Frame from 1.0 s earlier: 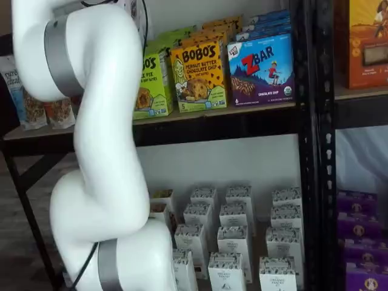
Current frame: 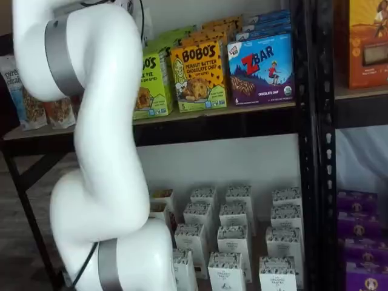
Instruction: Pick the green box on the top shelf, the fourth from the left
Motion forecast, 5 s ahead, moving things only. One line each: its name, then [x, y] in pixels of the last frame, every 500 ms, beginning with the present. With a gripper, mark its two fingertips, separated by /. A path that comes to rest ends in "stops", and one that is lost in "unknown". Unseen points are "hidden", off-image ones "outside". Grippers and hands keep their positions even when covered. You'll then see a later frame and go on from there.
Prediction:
white gripper with black fingers: [118, 61]/[123, 55] [125, 63]/[130, 58] [134, 67]/[138, 61] [140, 70]/[144, 65] [145, 73]/[148, 68] [147, 76]/[150, 70] stops

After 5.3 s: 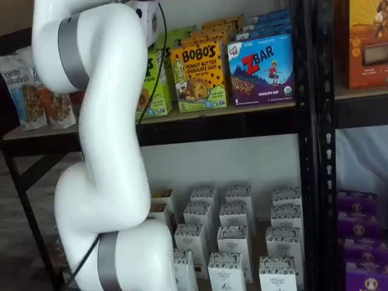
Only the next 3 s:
green Bobo's apple pie box: [143, 85] [141, 86] [138, 85] [135, 85] [134, 84] [139, 86] [143, 89]
white gripper with black fingers: [145, 76]/[147, 72] [141, 73]/[144, 70] [136, 70]/[139, 67] [133, 68]/[136, 64] [130, 67]/[133, 63] [135, 70]/[138, 66] [140, 73]/[143, 68]

